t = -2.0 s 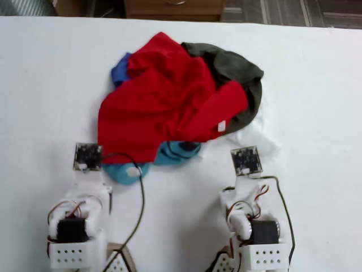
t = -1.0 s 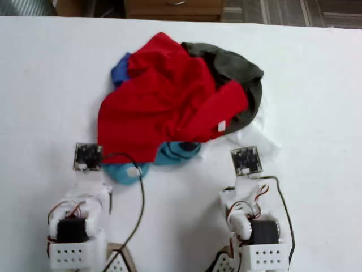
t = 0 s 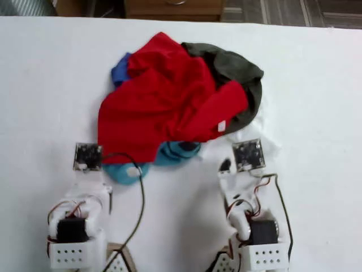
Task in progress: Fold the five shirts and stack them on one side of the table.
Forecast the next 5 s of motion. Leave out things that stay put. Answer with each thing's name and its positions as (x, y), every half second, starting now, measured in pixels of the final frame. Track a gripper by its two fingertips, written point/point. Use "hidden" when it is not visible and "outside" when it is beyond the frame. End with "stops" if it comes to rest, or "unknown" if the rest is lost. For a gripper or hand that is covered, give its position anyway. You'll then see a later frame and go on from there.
left gripper: (97, 185)/(90, 185) (97, 185)/(90, 185) (97, 185)/(90, 185) (97, 185)/(90, 185) (97, 185)/(90, 185) (97, 185)/(90, 185) (97, 185)/(90, 185) (93, 179)/(86, 178) (84, 163)/(74, 162) (74, 148)/(62, 146) (82, 130)/(66, 128)
right gripper: (228, 158)/(247, 155) (237, 144)/(258, 141) (243, 128)/(260, 122) (240, 128)/(256, 121) (233, 143)/(249, 137) (227, 138)/(242, 132) (223, 130)/(239, 124) (223, 125)/(239, 119) (223, 127)/(238, 122) (223, 130)/(238, 125) (242, 136)/(257, 131)

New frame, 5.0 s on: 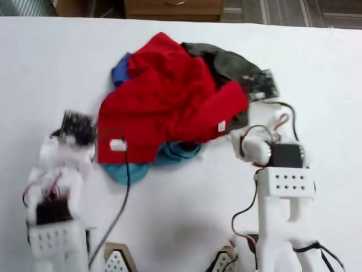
red shirt: (166, 102) (166, 102) (166, 102) (160, 99) (103, 96) (28, 115) (15, 125) (16, 128) stops
dark gray shirt: (225, 85) (225, 85) (225, 85) (221, 86) (167, 102) (81, 118) (63, 121) stops
royal blue shirt: (130, 78) (130, 78) (130, 78) (128, 77) (92, 76) (27, 120) (19, 139) hidden hidden hidden hidden
teal shirt: (149, 154) (149, 154) (149, 154) (144, 151) (81, 141) hidden hidden hidden hidden hidden hidden
left gripper: (82, 130)/(66, 128) (131, 109)/(113, 104) (176, 113)/(159, 104) (165, 109)/(154, 103) (87, 95)/(77, 96) outside outside (14, 96)/(0, 105) (58, 91)/(36, 97) (82, 102)/(60, 106) (84, 124)/(68, 126)
right gripper: (242, 136)/(257, 131) (270, 138)/(285, 139) (294, 143)/(309, 145) (300, 146)/(314, 148) (301, 146)/(316, 148) (298, 145)/(312, 147) (285, 142)/(299, 142) (274, 131)/(288, 130) (252, 112)/(269, 111) (224, 112)/(241, 107) (194, 124)/(210, 116)

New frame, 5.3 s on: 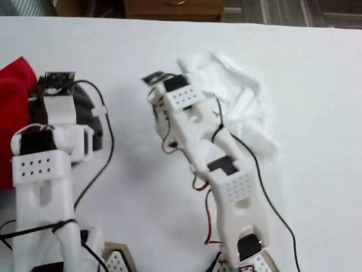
white printed shirt: (223, 107) (225, 105) (226, 103) (220, 108) (217, 117) (230, 115) (247, 114) (264, 118) (262, 125) (260, 125) (259, 125)
left gripper: (85, 137)/(74, 138) (84, 136)/(74, 137) (84, 135)/(74, 136) (84, 134)/(74, 136) (96, 136)/(82, 135) (124, 140)/(103, 136) (155, 140)/(129, 131) (184, 127)/(159, 115) (194, 100)/(169, 96) (188, 100)/(172, 97) (183, 100)/(174, 99)
right gripper: (175, 131)/(191, 121) (183, 113)/(195, 105) (191, 94)/(199, 89) (197, 78)/(204, 75) (220, 68)/(227, 66) (274, 62)/(281, 62) (319, 64)/(326, 65) (340, 78)/(350, 80) (330, 93)/(348, 98) (327, 95)/(345, 99) (324, 96)/(343, 100)

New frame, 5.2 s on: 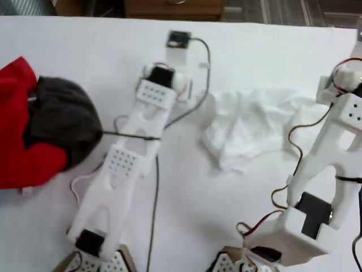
white printed shirt: (258, 125) (224, 123) (191, 121) (178, 119) (180, 117) (184, 115) (191, 115) (191, 115) (192, 115) (192, 114) (193, 112)
left gripper: (181, 100)/(175, 99) (139, 103)/(133, 103) (98, 106)/(91, 106) (79, 106)/(72, 107) (76, 104)/(69, 105) (77, 106)/(71, 107) (91, 117)/(84, 117) (94, 117)/(87, 117) stops
right gripper: (322, 96)/(342, 101) (272, 110)/(290, 108) (222, 124)/(239, 116) (203, 129)/(217, 120) (203, 129)/(216, 122) (211, 122)/(221, 117) (230, 104)/(242, 101) (218, 117)/(234, 112) (193, 139)/(207, 132) (202, 130)/(211, 125) (221, 104)/(228, 102)

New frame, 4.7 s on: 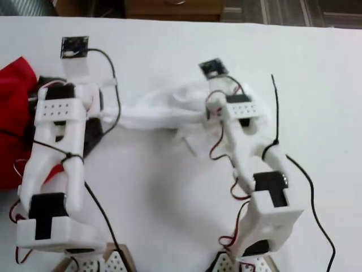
white printed shirt: (192, 113) (193, 111) (194, 112) (194, 112) (194, 113) (194, 113) (194, 112) (194, 112) (189, 119) (185, 126) (191, 125)
left gripper: (95, 117)/(88, 117) (94, 117)/(87, 117) (94, 117)/(87, 117) (94, 117)/(87, 117) (94, 117)/(87, 117) (94, 117)/(87, 117) (94, 119)/(88, 119) (95, 121)/(88, 121) (94, 135)/(88, 134) (96, 148)/(89, 147) (107, 147)/(101, 145)
right gripper: (214, 118)/(221, 116) (226, 95)/(234, 94) (213, 111)/(222, 107) (199, 126)/(211, 120) (186, 142)/(199, 134) (195, 142)/(201, 138) (206, 132)/(213, 129) (217, 123)/(224, 120) (221, 137)/(227, 133) (224, 151)/(230, 148) (233, 149)/(240, 146)

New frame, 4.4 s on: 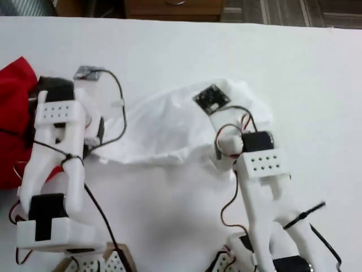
white printed shirt: (184, 126) (190, 125) (195, 124) (198, 116) (192, 110) (195, 113) (195, 125) (182, 159) (186, 178) (198, 178) (195, 197)
left gripper: (94, 148)/(87, 147) (105, 147)/(98, 145) (117, 146)/(110, 144) (117, 118)/(110, 116) (104, 85)/(95, 83) (76, 75)/(66, 76) (60, 74)/(50, 76) (40, 100)/(30, 103) (42, 105)/(31, 105) (62, 112)/(52, 110) (49, 133)/(37, 134)
right gripper: (222, 152)/(228, 148) (231, 149)/(238, 146) (241, 147)/(247, 144) (251, 121)/(259, 118) (276, 71)/(286, 69) (295, 69)/(307, 61) (310, 101)/(326, 90) (323, 153)/(346, 141) (329, 185)/(355, 172) (328, 184)/(353, 171) (334, 218)/(361, 204)

